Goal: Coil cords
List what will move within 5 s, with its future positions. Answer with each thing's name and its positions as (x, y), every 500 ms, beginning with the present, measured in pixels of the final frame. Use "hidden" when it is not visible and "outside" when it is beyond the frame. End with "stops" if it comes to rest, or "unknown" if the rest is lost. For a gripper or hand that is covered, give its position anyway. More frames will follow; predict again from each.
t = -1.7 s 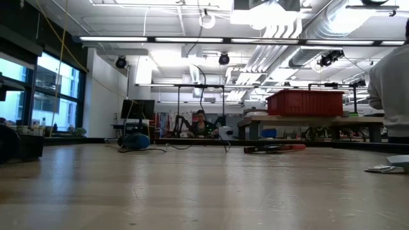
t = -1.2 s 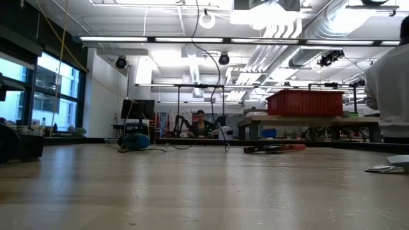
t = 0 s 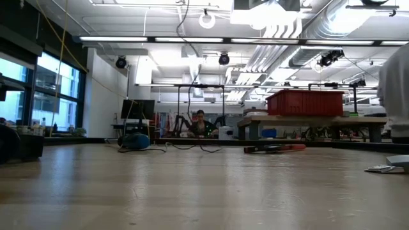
black power cord: (189, 102) (187, 102) (185, 102) (188, 101) (194, 100) (196, 99) (198, 98) (200, 98) (201, 98) stops

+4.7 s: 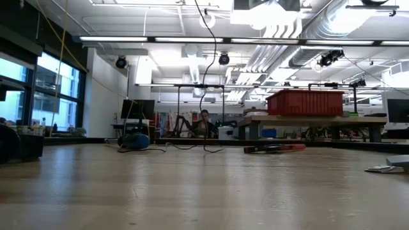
black power cord: (202, 98) (204, 98) (207, 97) (210, 97) (213, 98) (216, 99) (218, 98) (213, 96) (203, 97) (190, 96) (187, 93)

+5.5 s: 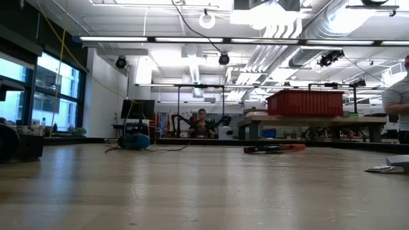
black power cord: (206, 93) (207, 94) (207, 95) (209, 96) (211, 96) (213, 96) (216, 96) (221, 96) (226, 96) (221, 93) (220, 93)

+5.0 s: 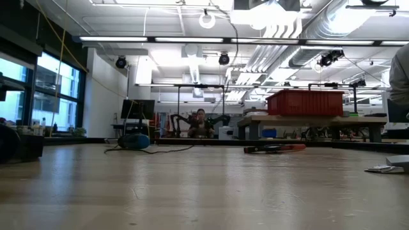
black power cord: (220, 93) (210, 89) (211, 89) (204, 93) (173, 90) (158, 89) (164, 89) (165, 87) (169, 87) (172, 86) (183, 87)

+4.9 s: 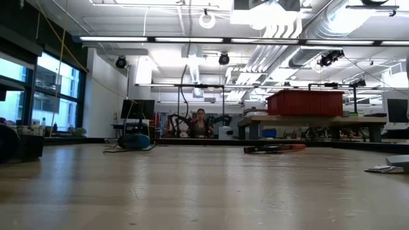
black power cord: (181, 86) (190, 88) (224, 102) (229, 100) (222, 97) (223, 97) (223, 96) (219, 96) (214, 97) (209, 99) (190, 93)

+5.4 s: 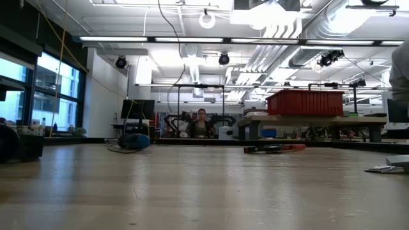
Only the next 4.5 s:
black power cord: (173, 86) (183, 88) (181, 88) (184, 88) (188, 88) (194, 88) (199, 88) stops

